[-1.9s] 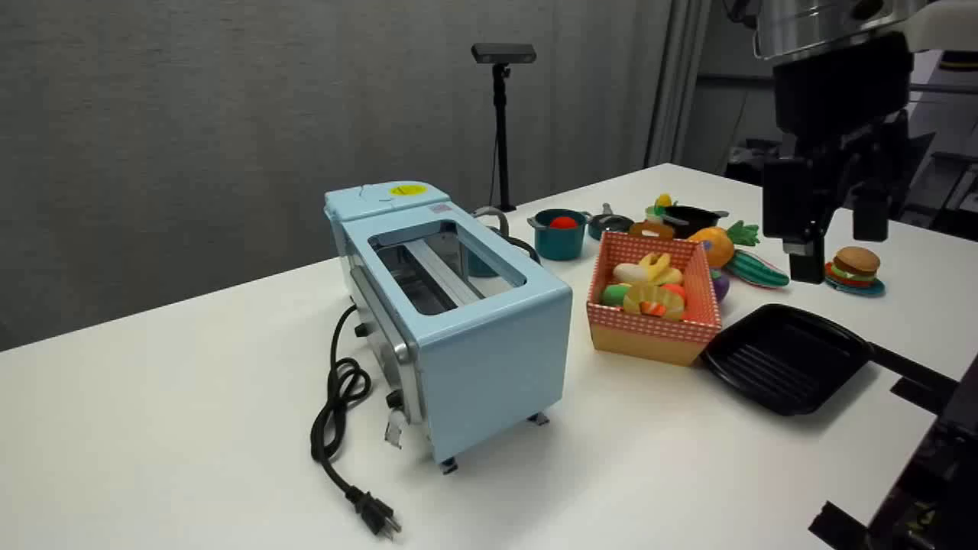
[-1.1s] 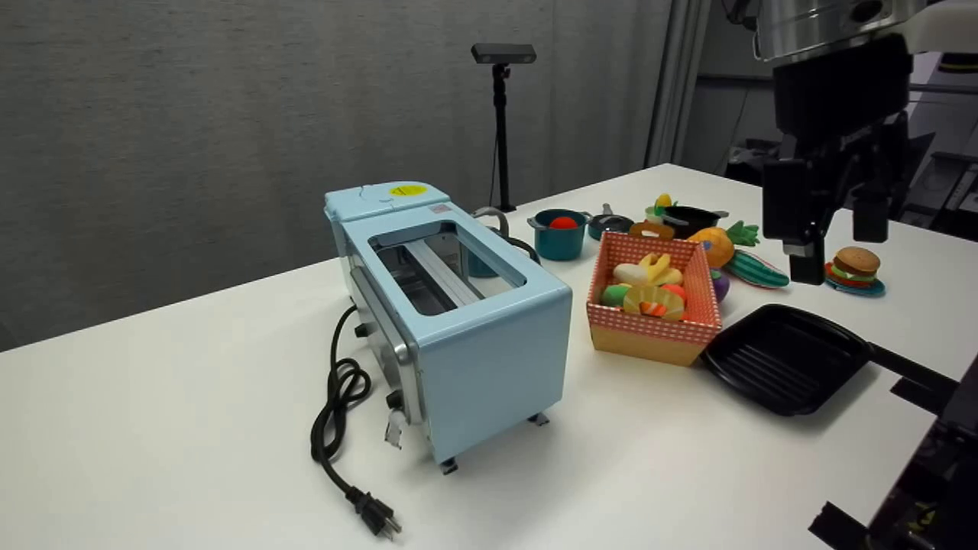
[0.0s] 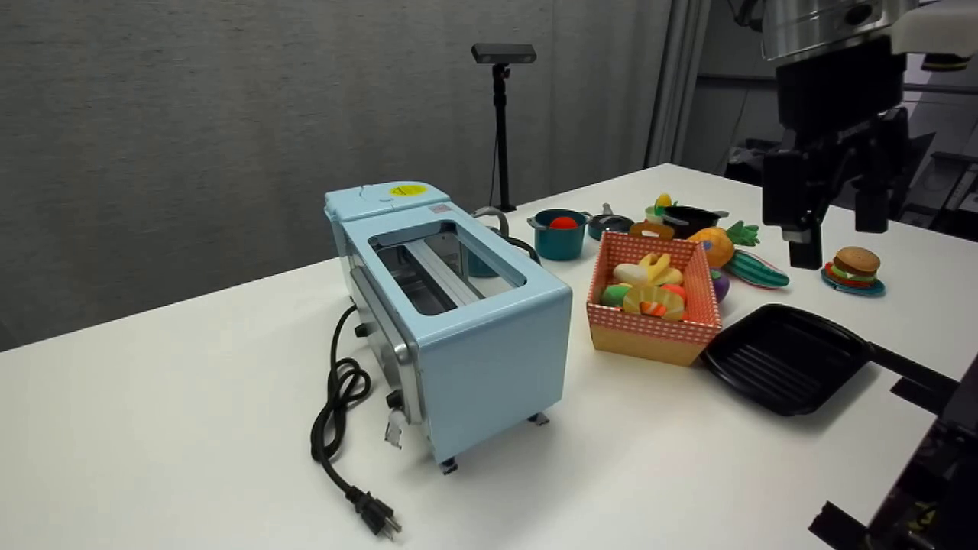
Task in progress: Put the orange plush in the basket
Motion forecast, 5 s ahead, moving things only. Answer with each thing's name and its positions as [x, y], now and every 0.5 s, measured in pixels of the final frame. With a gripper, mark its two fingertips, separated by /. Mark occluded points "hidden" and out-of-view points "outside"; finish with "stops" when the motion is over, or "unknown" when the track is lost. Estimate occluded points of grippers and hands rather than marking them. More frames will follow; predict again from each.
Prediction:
gripper: [868, 230]/[807, 264] [882, 206]/[815, 229] [926, 184]/[849, 198] [945, 186]/[863, 198] [945, 186]/[863, 199] [907, 191]/[831, 199] [832, 193]/[770, 199] [795, 191]/[739, 197] [776, 202]/[723, 208] [773, 202]/[721, 208] [750, 213]/[703, 217]

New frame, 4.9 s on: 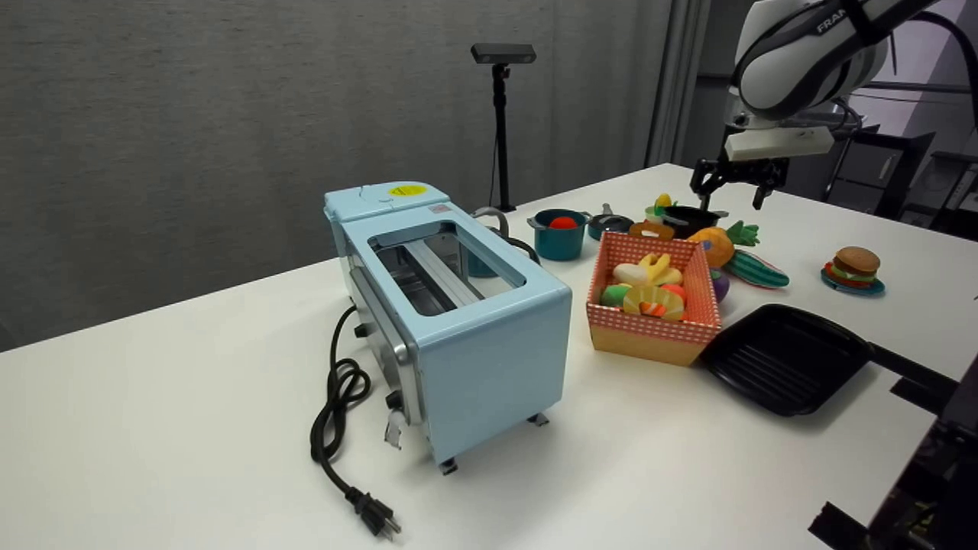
orange plush pineapple: [718, 244] [717, 244] [714, 244] [706, 242] [693, 210] [671, 195] [643, 208] [621, 220] [625, 227] stops
gripper: [755, 207]/[706, 210] [746, 238]/[700, 242] [734, 245]/[694, 250] [717, 243]/[701, 245] [702, 211]/[699, 212] [682, 186]/[679, 186] [639, 199]/[636, 199] [629, 220]/[627, 220] [644, 219]/[624, 225] [653, 209]/[617, 221] [654, 209]/[618, 221]

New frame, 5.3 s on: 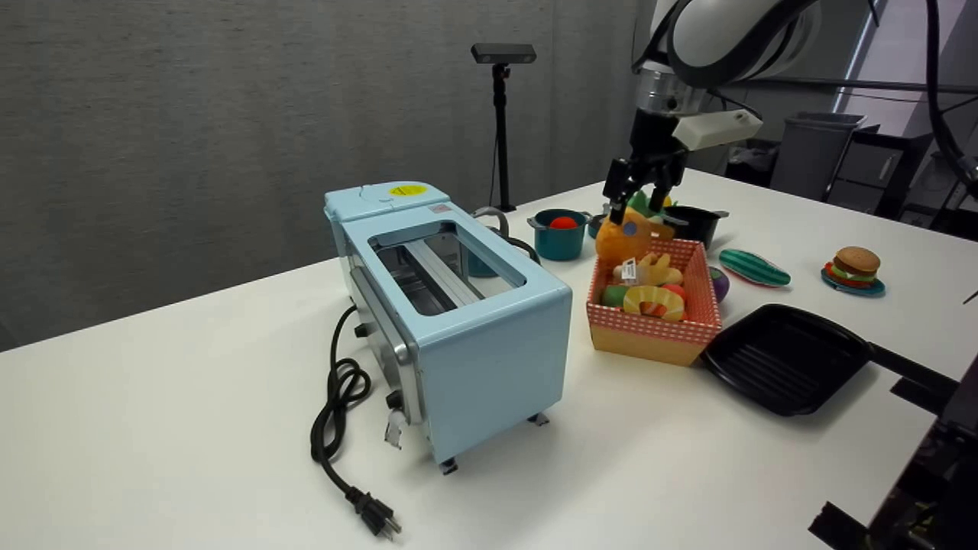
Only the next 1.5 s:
orange plush pineapple: [628, 231] [621, 231] [639, 240] [647, 240]
gripper: [653, 210]/[617, 222] [647, 210]/[612, 221] [663, 217]/[629, 231] [672, 213]/[640, 231]

